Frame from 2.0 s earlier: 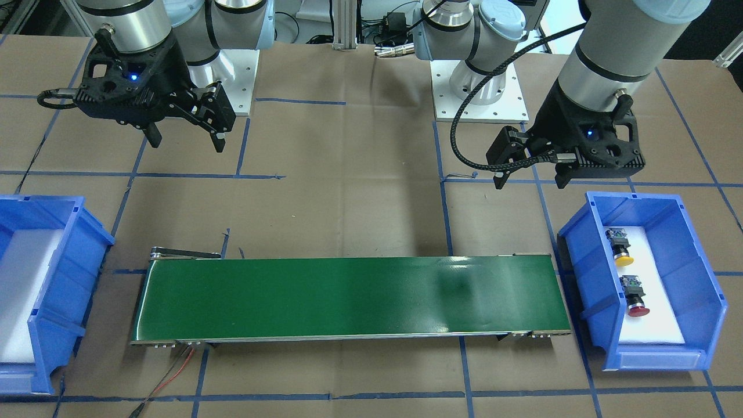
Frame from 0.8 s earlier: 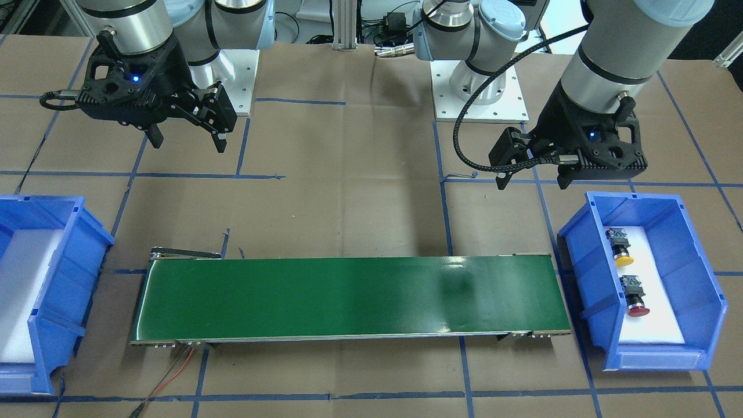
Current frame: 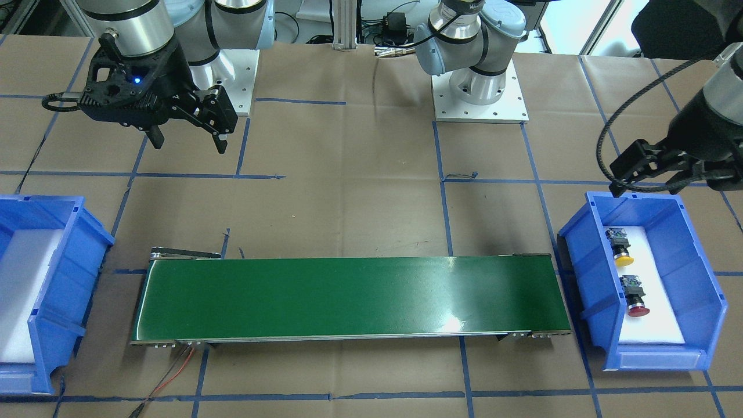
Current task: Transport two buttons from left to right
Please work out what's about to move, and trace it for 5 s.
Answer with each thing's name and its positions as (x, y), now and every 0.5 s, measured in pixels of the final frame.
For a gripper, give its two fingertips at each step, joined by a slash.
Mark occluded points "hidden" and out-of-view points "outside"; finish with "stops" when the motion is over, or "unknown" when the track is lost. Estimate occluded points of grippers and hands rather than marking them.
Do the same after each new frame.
yellow push button: (620, 247) (620, 247) (620, 247) (620, 247) (620, 247) (620, 247) (629, 247) (654, 242) (685, 233) (625, 248) (565, 266)
robot's left gripper: (668, 190)/(616, 193) (717, 187)/(671, 188) (689, 211)/(645, 208) (668, 232)/(626, 228) (647, 248)/(607, 243) (635, 251)/(599, 247) (625, 252)/(608, 251) (659, 251)/(640, 251) (708, 238)/(687, 238) (663, 258)/(642, 259) (568, 265)/(548, 268)

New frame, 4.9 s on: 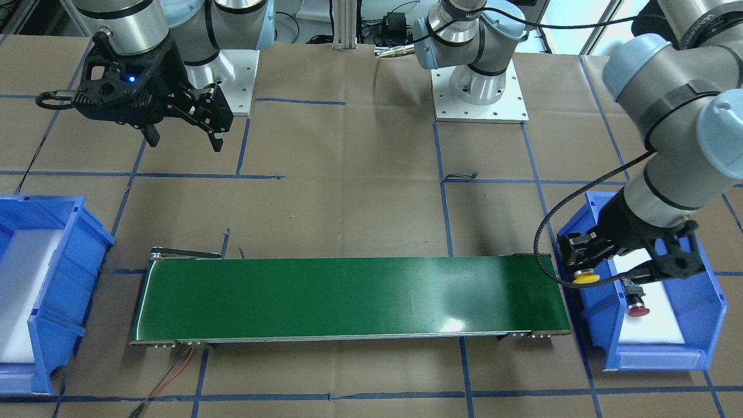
yellow push button: (579, 259) (518, 288) (500, 295) (493, 296) (483, 296) (472, 296) (460, 296) (448, 296) (437, 296) (425, 296) (414, 296)
robot's left gripper: (588, 263)/(567, 266) (525, 288)/(506, 291) (511, 295)/(492, 297) (526, 295)/(492, 298) (558, 274)/(510, 279) (596, 255)/(541, 257) (672, 255)/(617, 255) (720, 248)/(668, 245) (720, 273)/(670, 271) (692, 298)/(648, 295) (670, 293)/(629, 293)

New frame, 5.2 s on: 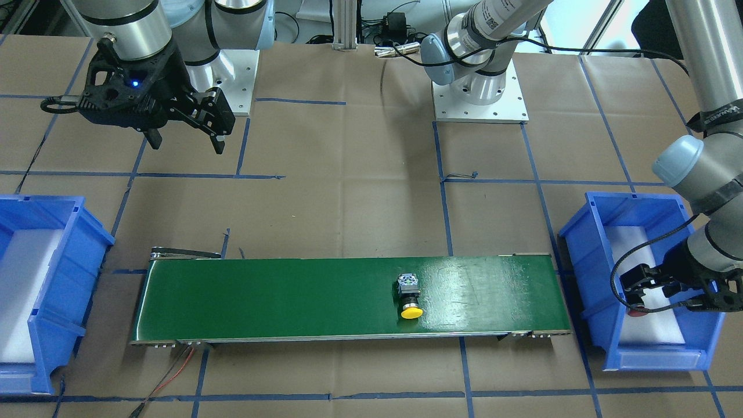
yellow push button: (410, 296) (397, 297) (385, 297) (373, 297) (362, 298) (350, 298) (338, 298) (327, 298) (316, 298) (303, 298) (292, 299)
red push button: (634, 296) (640, 296) (646, 296) (670, 280) (669, 268) (645, 266) (602, 274) (558, 282) (521, 289) (515, 293) (504, 293)
robot's left gripper: (662, 293)/(622, 292) (652, 296)/(617, 295) (643, 299)/(624, 299) (674, 291)/(655, 291) (709, 257)/(688, 257) (659, 269)/(637, 270) (576, 274)/(554, 275) (545, 281)/(525, 282) (531, 291)/(512, 292) (534, 293)/(510, 295) (569, 284)/(522, 288)
robot's right gripper: (219, 150)/(161, 145) (219, 150)/(161, 145) (219, 150)/(162, 145) (219, 150)/(161, 145) (219, 149)/(161, 145) (220, 150)/(162, 146) (220, 152)/(162, 147) (221, 157)/(164, 152) (222, 162)/(166, 158) (226, 177)/(171, 173) (228, 214)/(173, 212)

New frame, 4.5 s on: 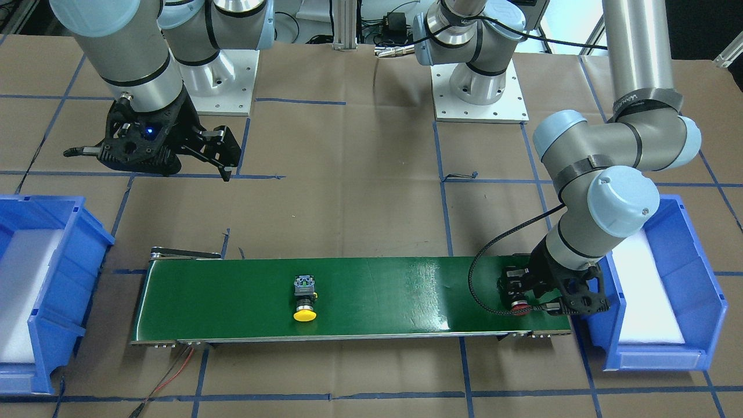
yellow push button: (304, 298) (293, 299) (281, 299) (269, 300) (257, 300) (246, 300) (236, 301) hidden hidden hidden hidden
red push button: (515, 293) (505, 293) (494, 293) (483, 294) (472, 294) (461, 295) (450, 295) (438, 295) (427, 296) (415, 296) (403, 296)
robot's left gripper: (533, 293)/(510, 294) (567, 286)/(520, 290) (584, 245)/(532, 249) (564, 212)/(509, 215) (561, 205)/(506, 207) stops
robot's right gripper: (226, 176)/(171, 172) (227, 211)/(173, 208) (232, 257)/(177, 258) (248, 281)/(195, 284) (256, 283)/(208, 286) (258, 285)/(211, 287) (256, 291)/(213, 292) (228, 297)/(207, 297) (118, 258)/(93, 257) outside (5, 260)/outside

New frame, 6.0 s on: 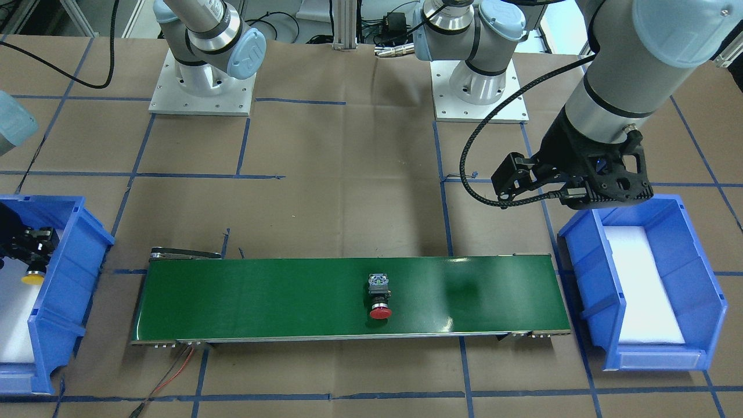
red push button: (378, 297) (366, 298) (354, 298) (342, 298) (330, 298) (317, 298) (305, 298) (292, 298) (280, 299) (267, 300) (255, 300)
robot's right gripper: (54, 259)/(33, 260) (61, 255)/(19, 258) (27, 249)/outside outside (42, 213)/outside (143, 212)/(79, 206) (177, 212)/(116, 205) (184, 216)/(126, 209) (191, 242)/(136, 235) (204, 268)/(151, 263) (218, 278)/(169, 274)

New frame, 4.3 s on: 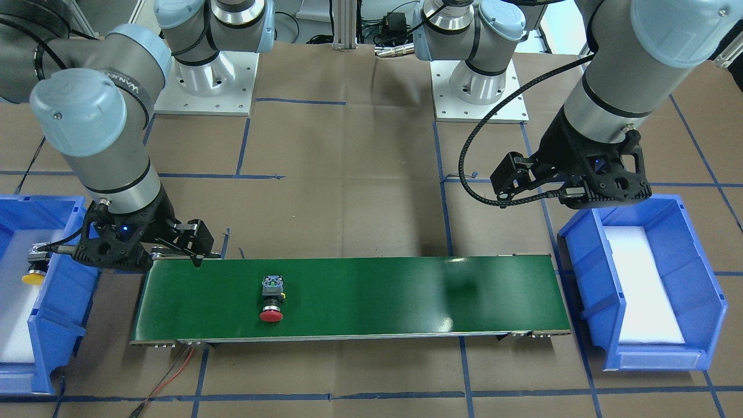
red push button: (272, 300) (260, 300) (248, 300) (235, 301) (222, 301) (209, 301) (158, 291) (31, 265) hidden hidden (12, 312)
robot's right gripper: (198, 260)/(144, 255) (213, 276)/(162, 272) (227, 283)/(178, 280) (236, 289)/(190, 287) (238, 293)/(196, 292) (227, 294)/(201, 293) (195, 289)/(171, 288) (53, 260)/(23, 260) outside outside (23, 306)/outside

